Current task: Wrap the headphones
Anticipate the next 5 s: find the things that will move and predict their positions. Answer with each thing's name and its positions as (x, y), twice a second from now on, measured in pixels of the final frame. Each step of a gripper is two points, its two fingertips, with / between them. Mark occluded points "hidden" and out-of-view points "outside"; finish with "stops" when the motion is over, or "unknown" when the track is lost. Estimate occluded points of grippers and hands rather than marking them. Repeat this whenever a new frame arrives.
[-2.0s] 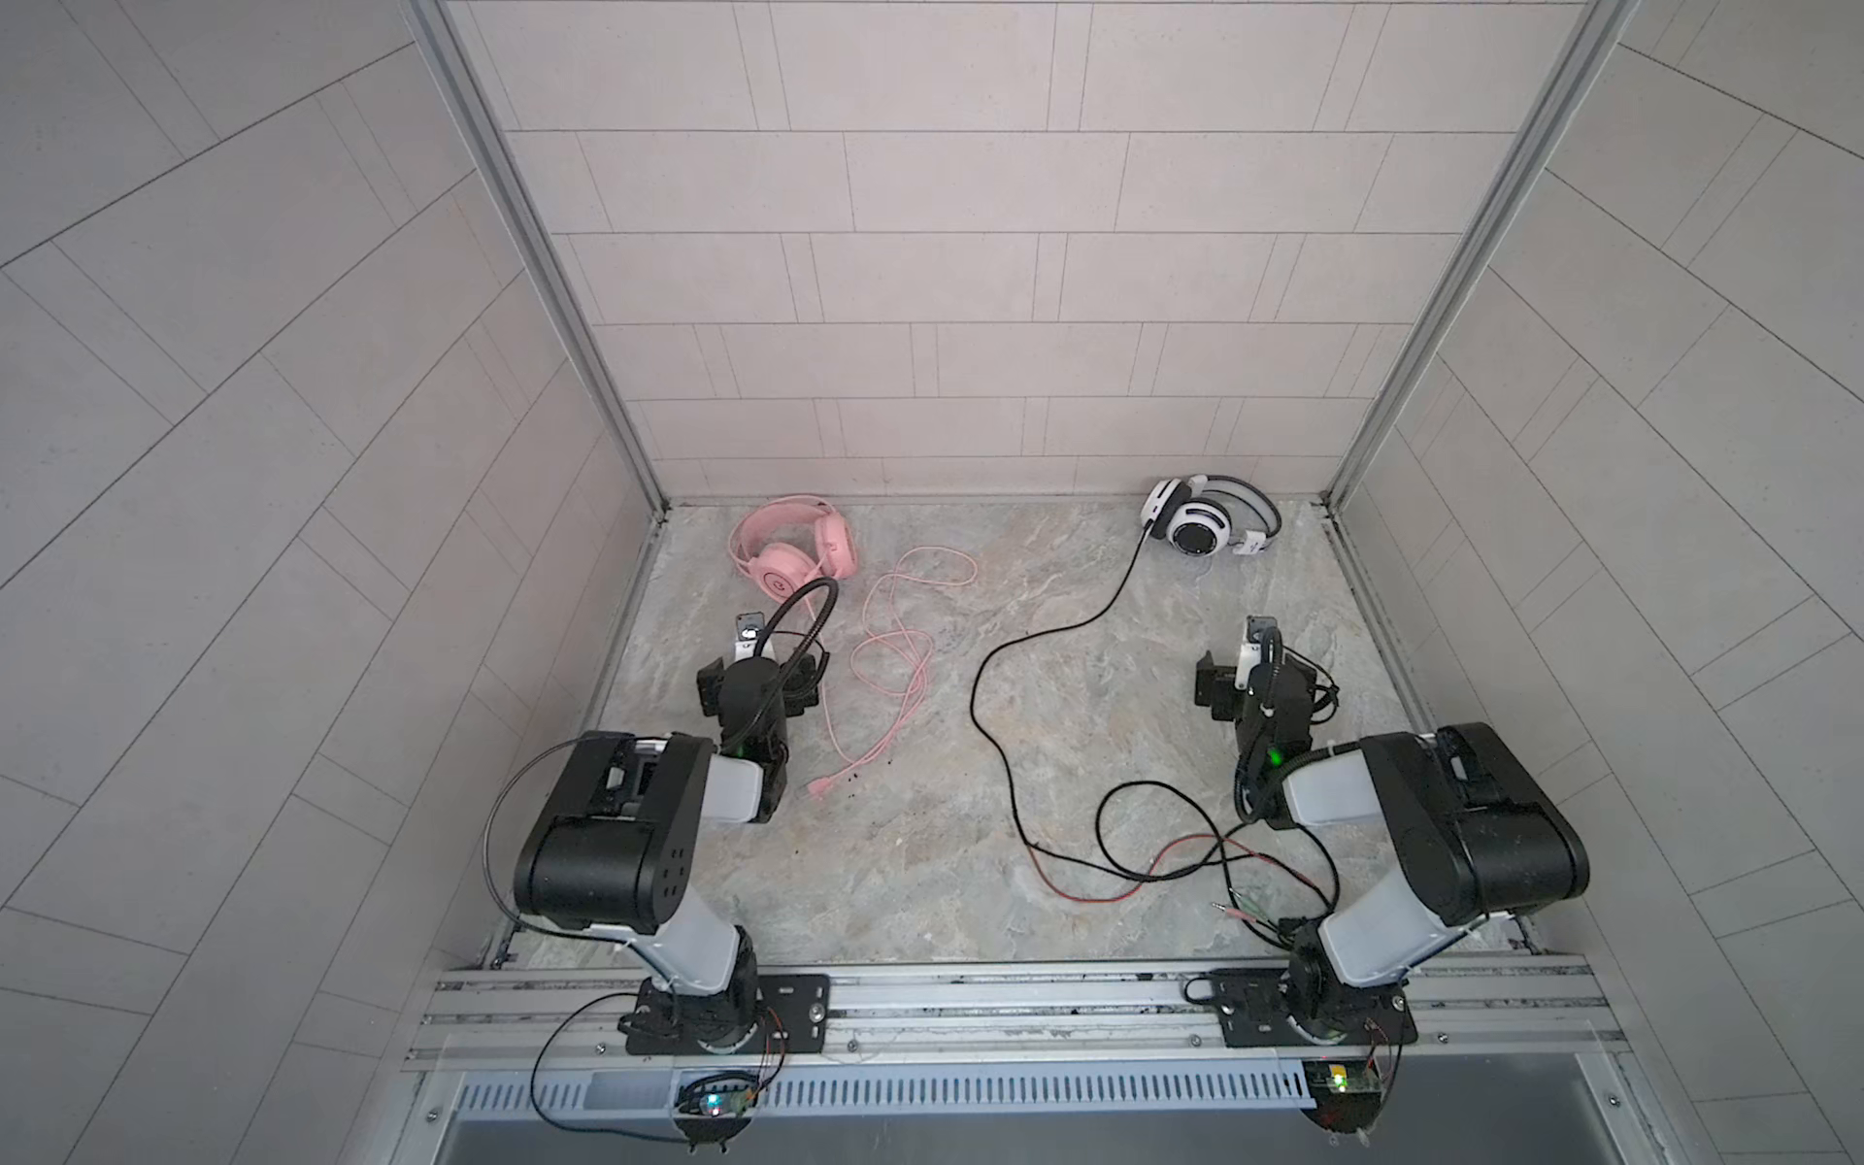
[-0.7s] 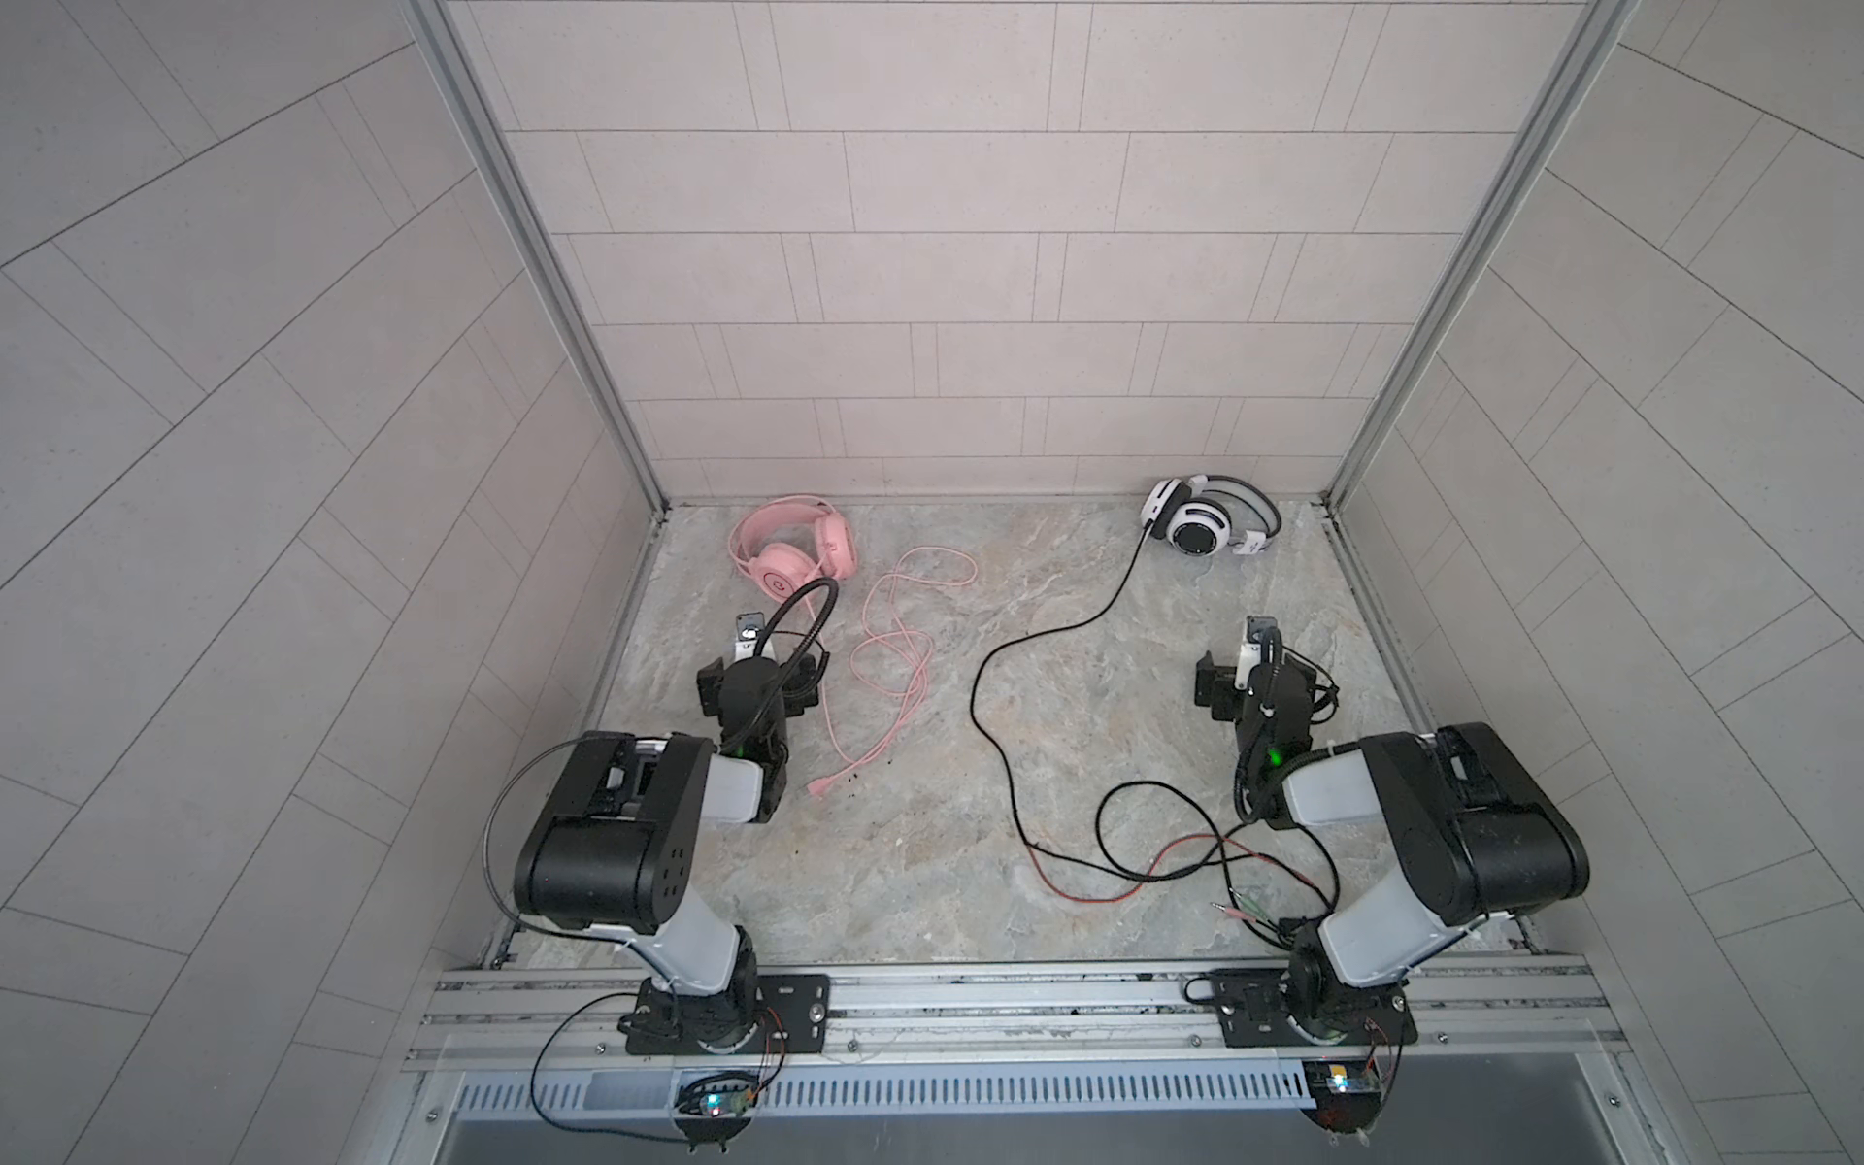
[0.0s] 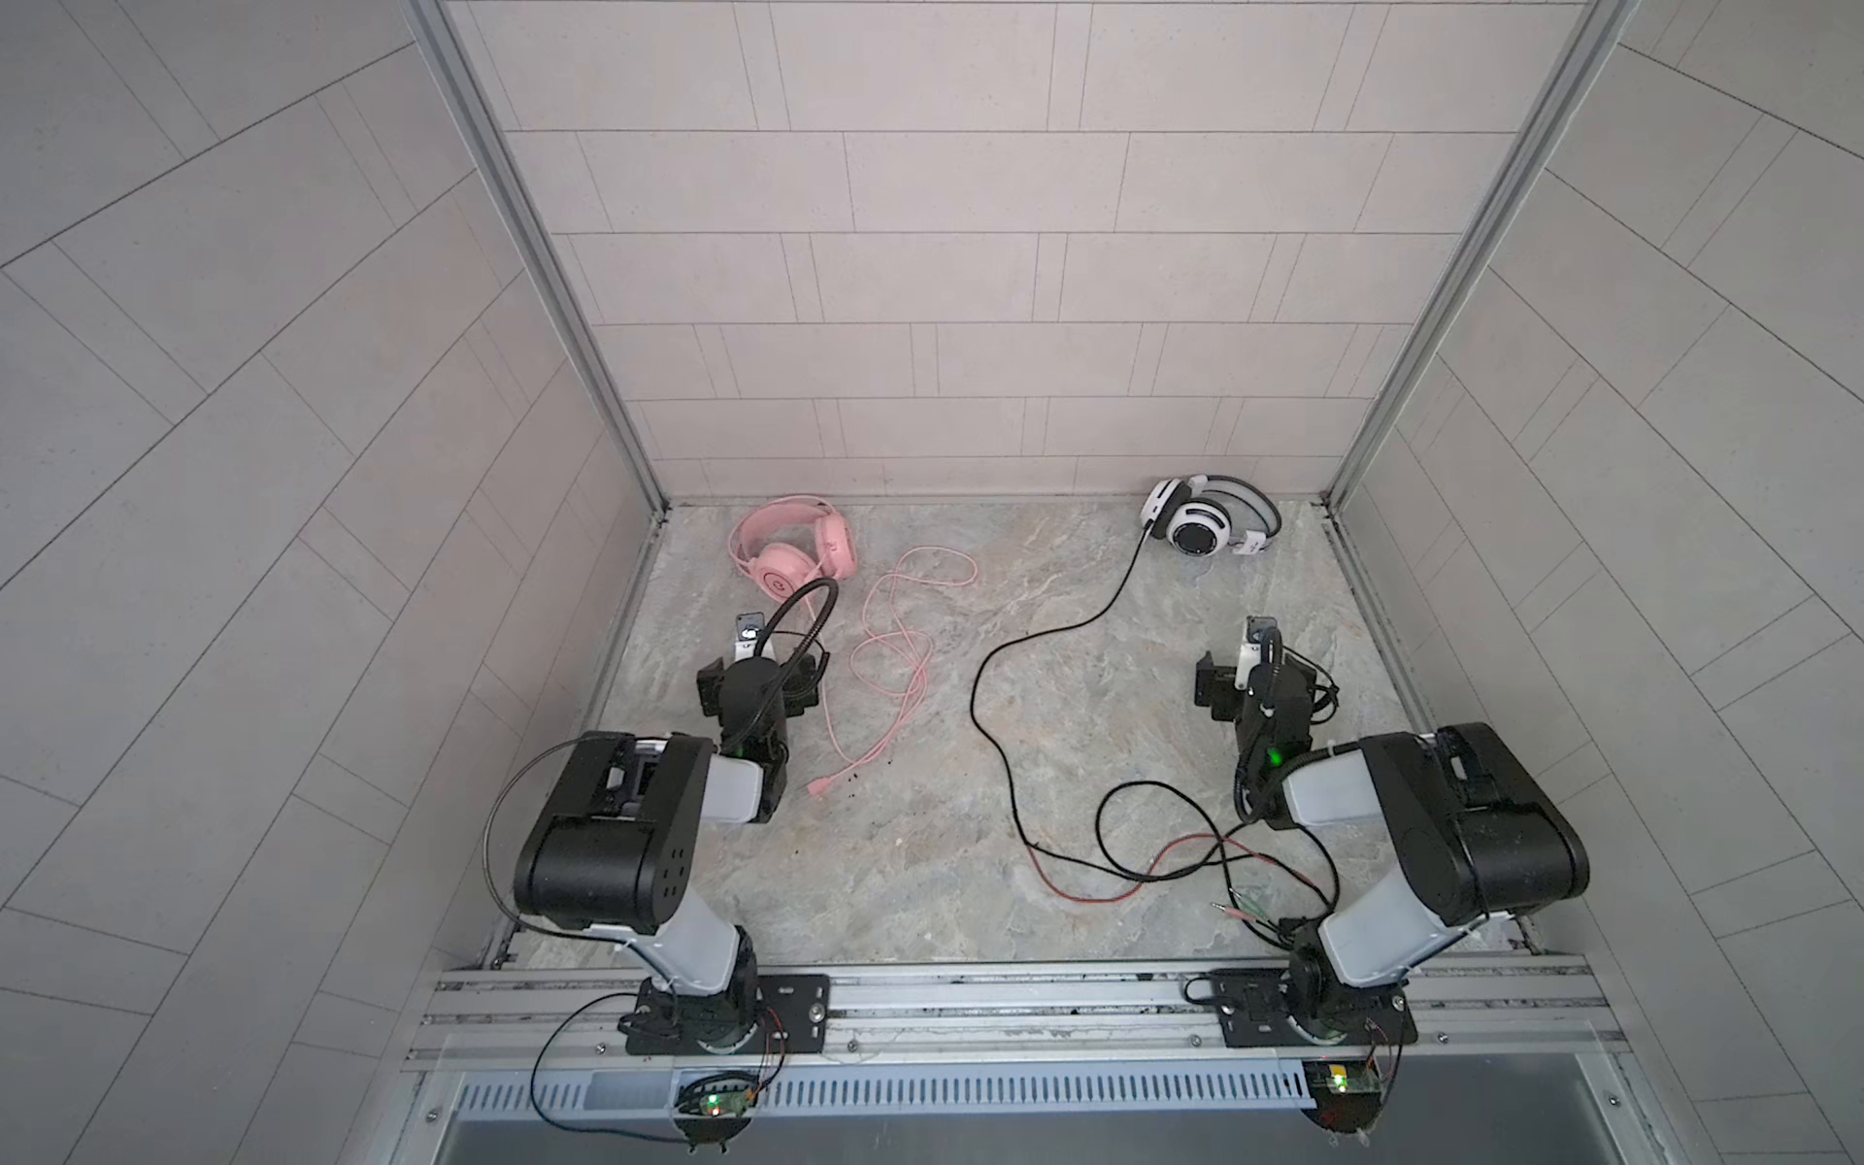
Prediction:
left gripper: (717, 673)/(815, 661) (717, 673)/(815, 661) (718, 661)/(820, 654) (725, 628)/(824, 632) (761, 623)/(828, 623) (799, 647)/(837, 635) (809, 648)/(845, 640) (818, 649)/(853, 646) (819, 650)/(857, 649) (823, 652)/(861, 649) (844, 652)/(882, 651)
right gripper: (1206, 661)/(1299, 670) (1204, 661)/(1297, 670) (1213, 664)/(1309, 673) (1231, 636)/(1324, 650) (1241, 570)/(1305, 588) (1235, 526)/(1271, 544) (1222, 504)/(1249, 530) (1209, 482)/(1228, 516) (1202, 493)/(1212, 518) (1203, 510)/(1209, 527) (1215, 538)/(1220, 555)

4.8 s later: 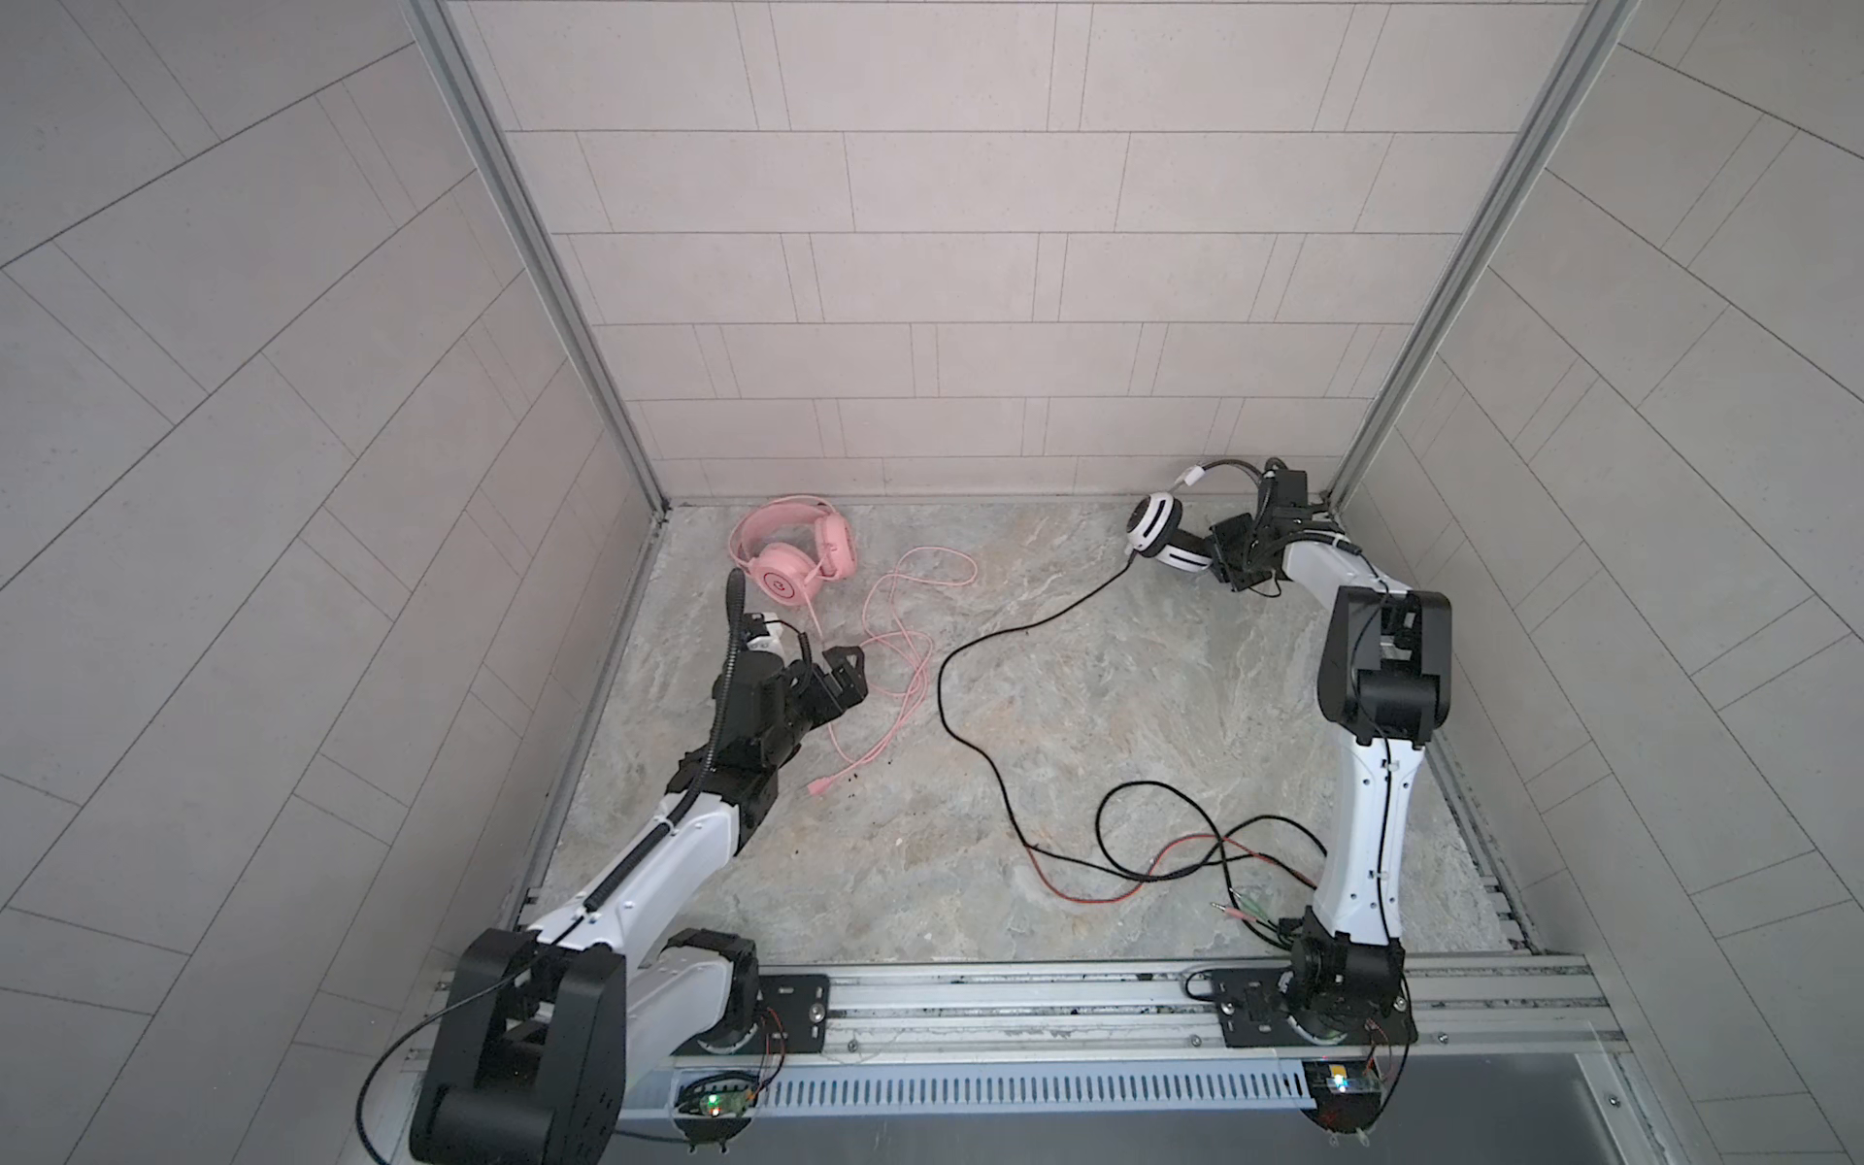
black and white wired headphones: (1200, 524) (1203, 560) (1153, 667) (1101, 693) (1078, 693) (1059, 708) (1040, 722) (1037, 728) (1037, 728) (1034, 728) (1040, 714)
left gripper: (827, 652)/(865, 649) (881, 654)/(919, 655) (990, 682)/(1028, 693) (1005, 682)/(1043, 696) (987, 673)/(1019, 676) (974, 682)/(1001, 687) (961, 690)/(982, 699) (961, 693)/(976, 702) (961, 693)/(976, 702) (958, 690)/(973, 699) (973, 682)/(984, 690)
right gripper: (1209, 527)/(1215, 545) (1223, 562)/(1226, 580) (1171, 655)/(1180, 676) (1121, 676)/(1130, 693) (1095, 658)/(1104, 676) (1073, 667)/(1082, 684) (1051, 676)/(1060, 693) (1057, 687)/(1066, 705) (1051, 705)/(1069, 714) (1048, 708)/(1069, 719) (1060, 693)/(1078, 705)

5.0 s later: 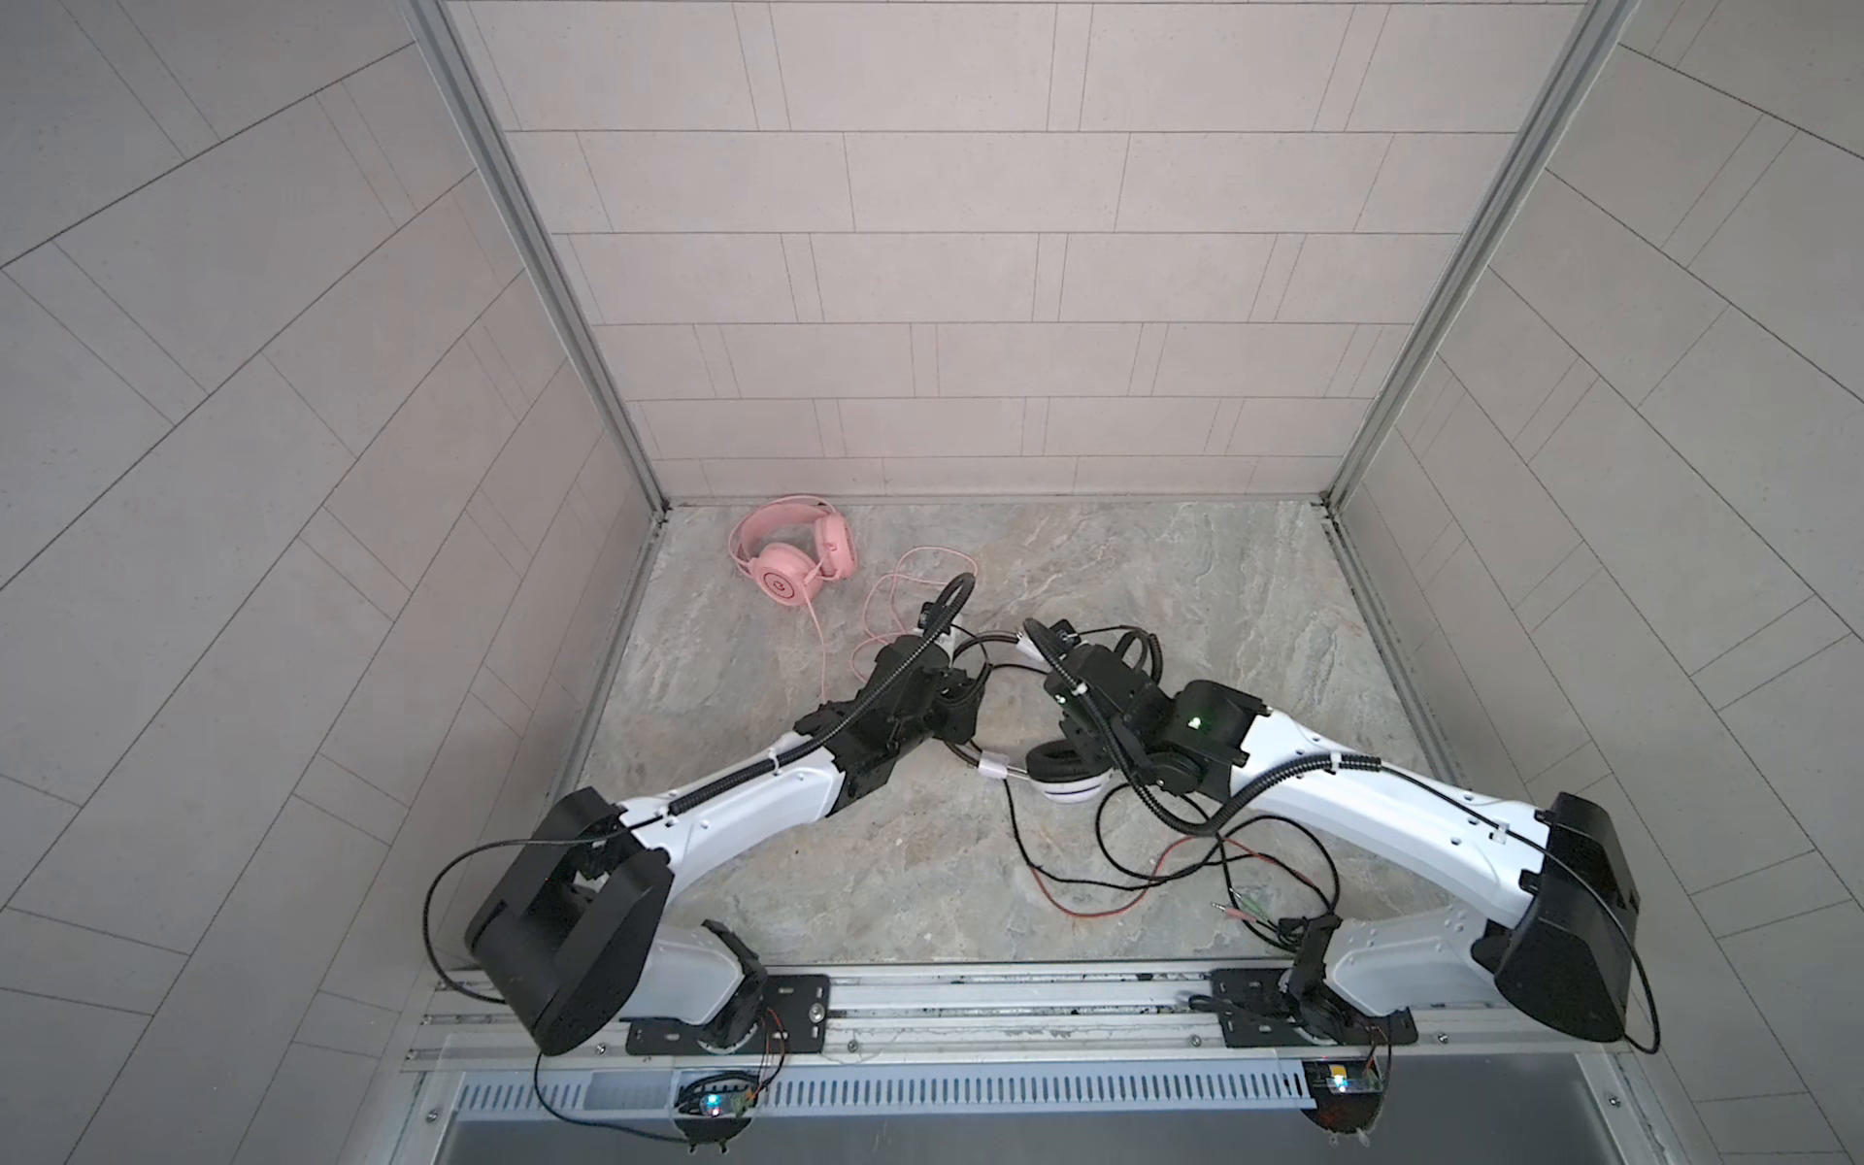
black and white wired headphones: (1040, 714) (1038, 724) (1012, 707) (972, 674) (982, 513) (1008, 524) (993, 548) (987, 545) (973, 530) (964, 536) (940, 513)
left gripper: (973, 682)/(984, 690) (967, 686)/(978, 694) (933, 682)/(943, 691) (893, 676)/(901, 685) (912, 539)/(917, 548) (947, 545)/(950, 553) (935, 568)/(938, 577) (932, 550)/(935, 559) (914, 542)/(917, 550) (903, 542)/(906, 550) (880, 537)/(883, 546)
right gripper: (1060, 693)/(1078, 705) (1058, 695)/(1086, 715) (1083, 694)/(1105, 732) (1161, 710)/(1170, 756) (1121, 751)/(1142, 783) (1063, 719)/(1089, 751) (1002, 743)/(1025, 772) (961, 746)/(987, 775) (970, 751)/(990, 781) (996, 766)/(1008, 783) (1039, 777)/(1048, 785)

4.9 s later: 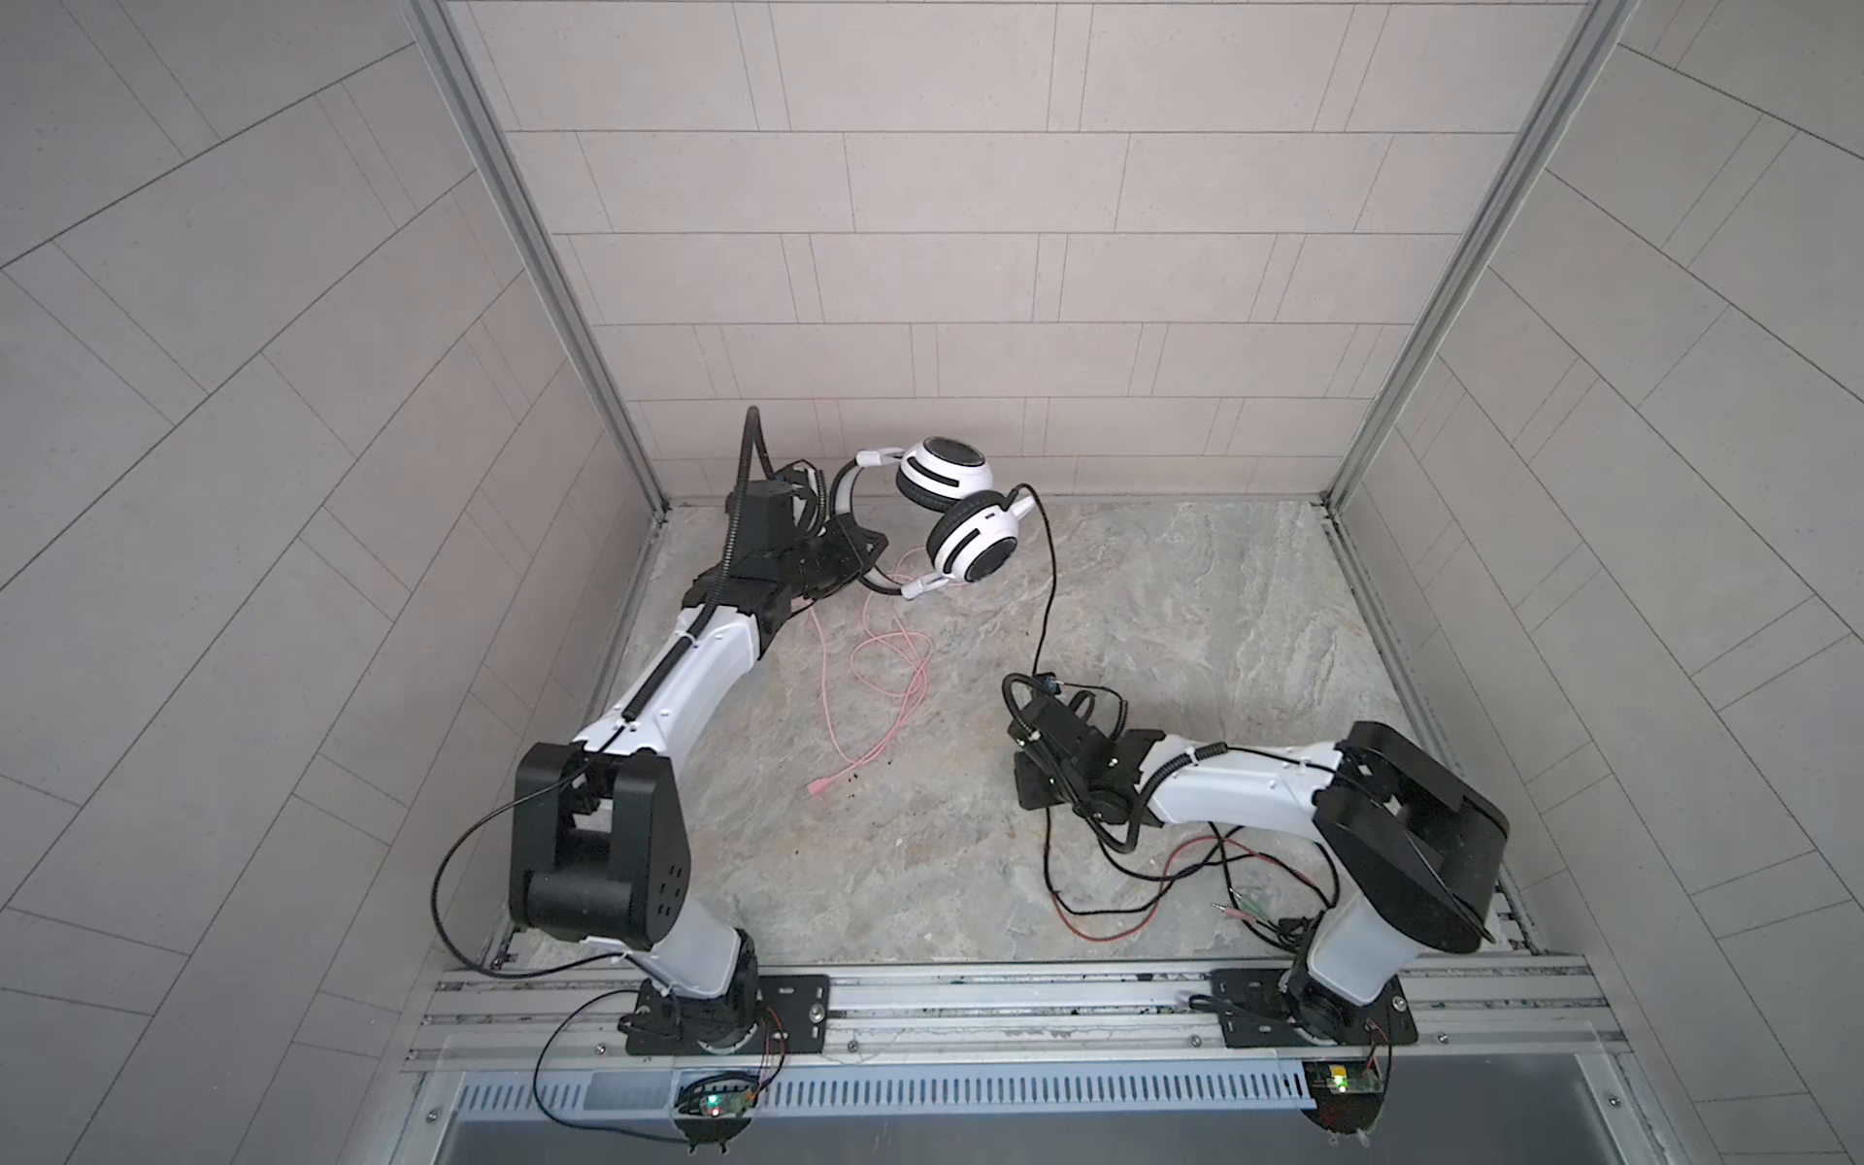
black and white wired headphones: (941, 513) (932, 517) (954, 542) (994, 574) (1034, 597) (1052, 627) (1065, 645) (1077, 652) (1076, 647) (1068, 631) (1052, 611)
left gripper: (882, 536)/(885, 545) (867, 545)/(870, 553) (880, 563)/(882, 572) (912, 583)/(912, 591) (954, 592)/(954, 601) (980, 604)/(978, 613) (993, 614)/(990, 622) (1012, 616)/(1009, 625) (1015, 609)/(1012, 618) (1009, 596)/(1007, 605) (990, 587)/(989, 595)
right gripper: (1031, 781)/(1040, 789) (1094, 754)/(1103, 761) (1121, 730)/(1130, 736) (1127, 710)/(1136, 716) (1129, 699)/(1138, 705) (1123, 681)/(1131, 687) (1179, 609)/(1184, 618) (1184, 573)/(1187, 584) (1160, 599)/(1163, 610) (1138, 636)/(1141, 648) (1087, 696)/(1089, 706)

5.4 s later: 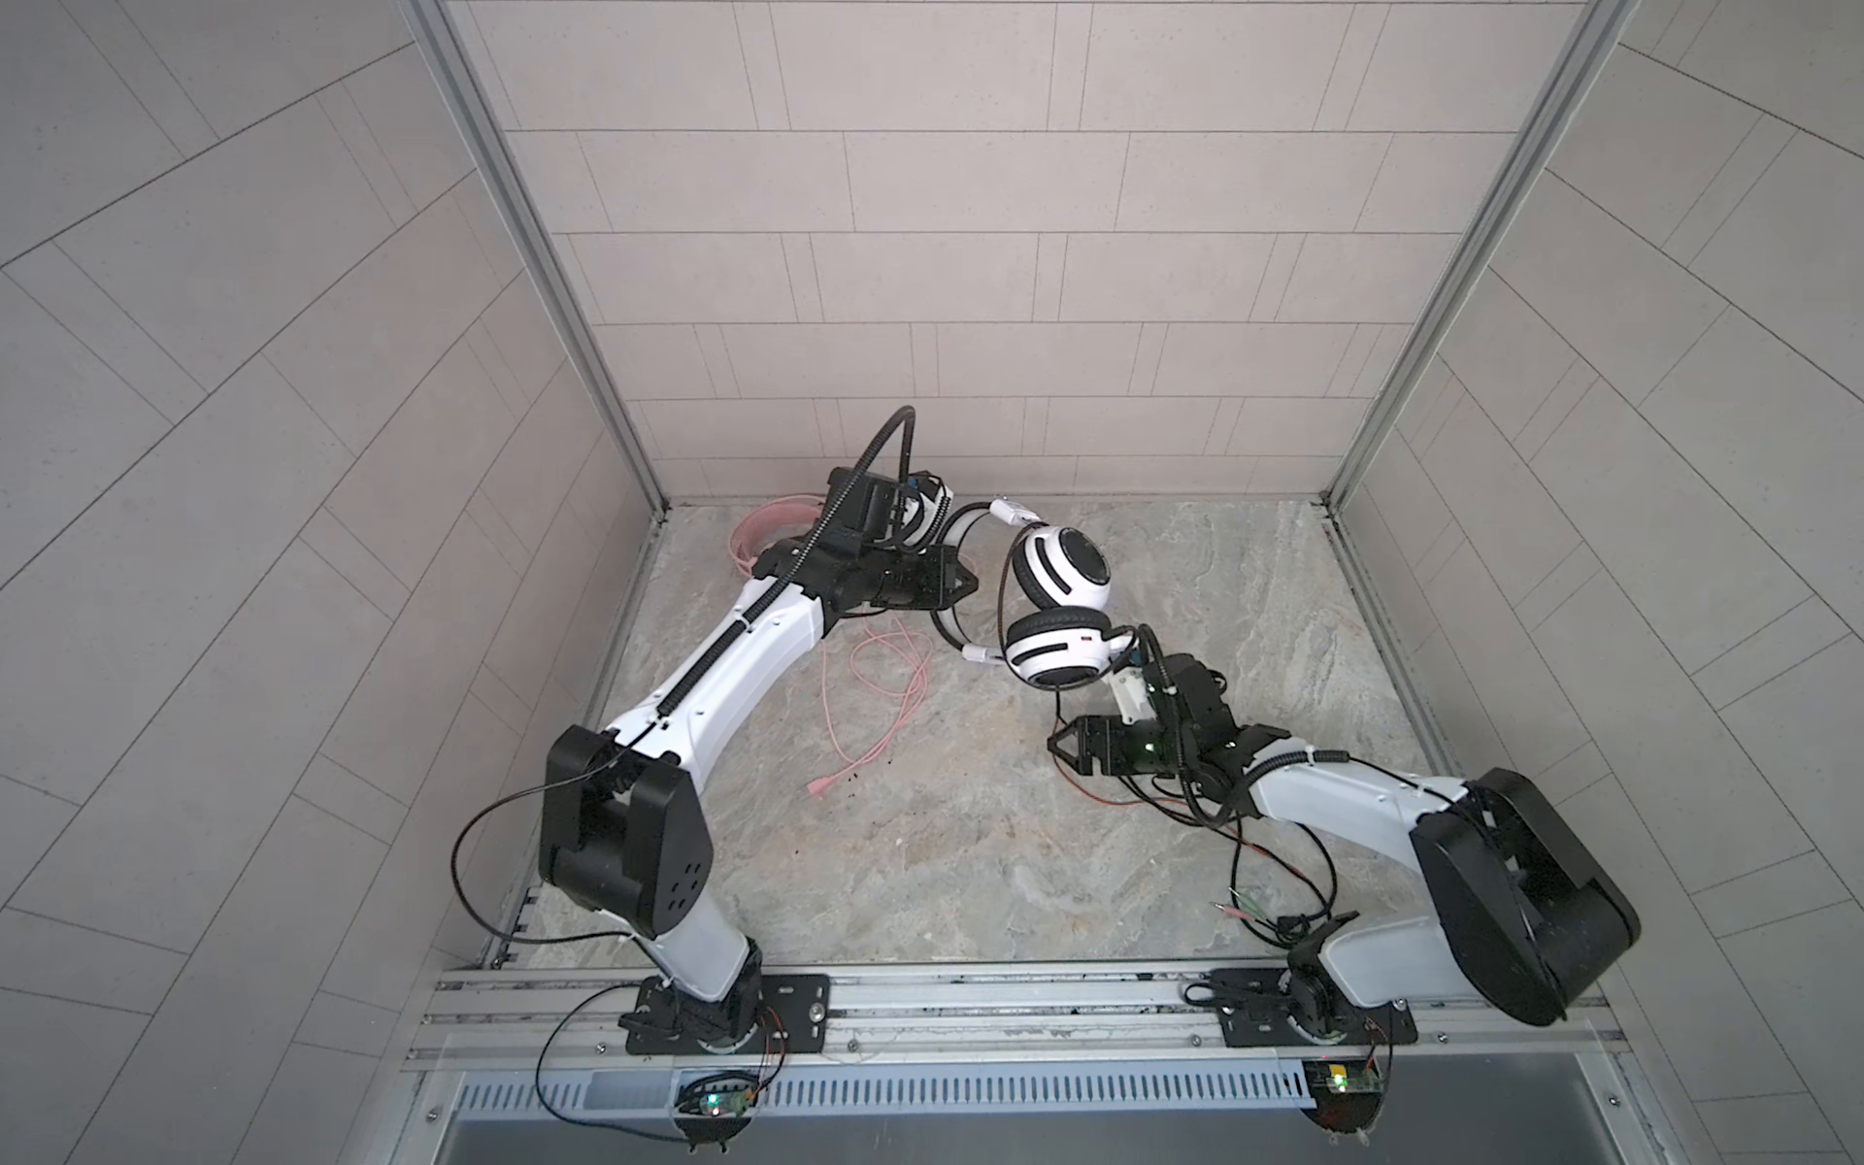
black and white wired headphones: (1040, 597) (999, 546) (973, 465) (966, 397) (960, 378) (956, 435) (1018, 528) (1042, 606) (1051, 679) (1066, 682) (1060, 661)
left gripper: (976, 580)/(976, 588) (936, 546)/(936, 554) (921, 486)/(921, 495) (918, 428)/(918, 436) (910, 414)/(910, 423) (883, 458)/(883, 467) (947, 516)/(942, 524) (974, 567)/(967, 576) (987, 617)/(979, 626) (999, 617)/(990, 626) (1005, 603)/(999, 612)
right gripper: (1048, 740)/(1051, 749) (1004, 753)/(1007, 762) (1000, 774)/(1002, 783) (1018, 773)/(1021, 782) (1047, 773)/(1050, 781) (1110, 733)/(1113, 742) (1138, 685)/(1141, 694) (1166, 638)/(1169, 647) (1197, 591)/(1200, 600) (1168, 644)/(1171, 652) (1130, 670)/(1133, 679)

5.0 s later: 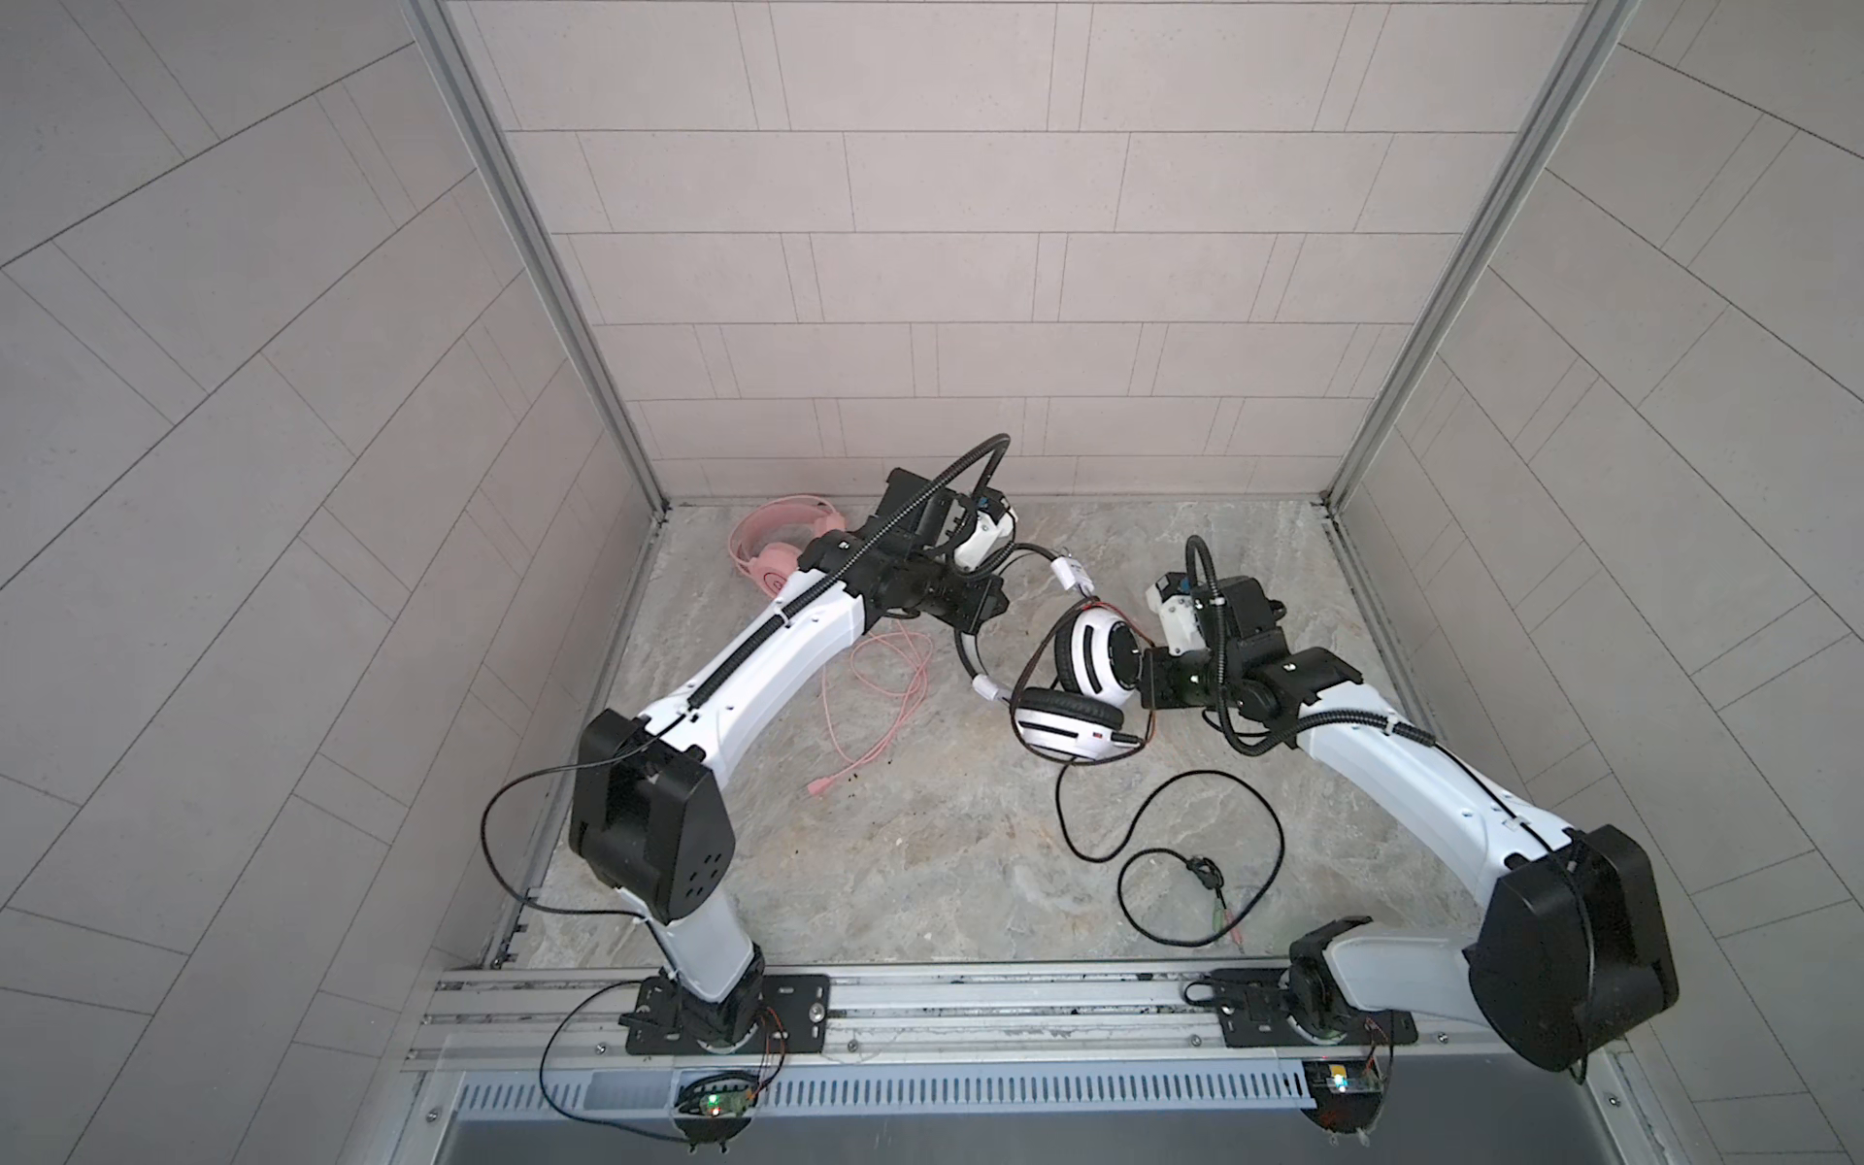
black and white wired headphones: (1060, 661) (1056, 642) (1032, 595) (1001, 561) (961, 529) (943, 525) (936, 528) (929, 531) (927, 535) stops
left gripper: (1005, 603)/(999, 612) (1004, 585)/(1002, 594) (976, 556)/(976, 565) (948, 534)/(948, 543) (904, 523)/(904, 531) (880, 532)/(880, 541) (865, 544)/(865, 553) (853, 551)/(853, 560) (848, 553)/(848, 562) stops
right gripper: (1130, 670)/(1133, 679) (1083, 697)/(1086, 706) (989, 723)/(992, 732) (969, 731)/(972, 740) (982, 760)/(984, 769) (991, 782)/(994, 791) (992, 797)/(996, 806) (988, 810)/(994, 818) (975, 824)/(981, 833) (974, 799)/(980, 807) (976, 763)/(982, 772)

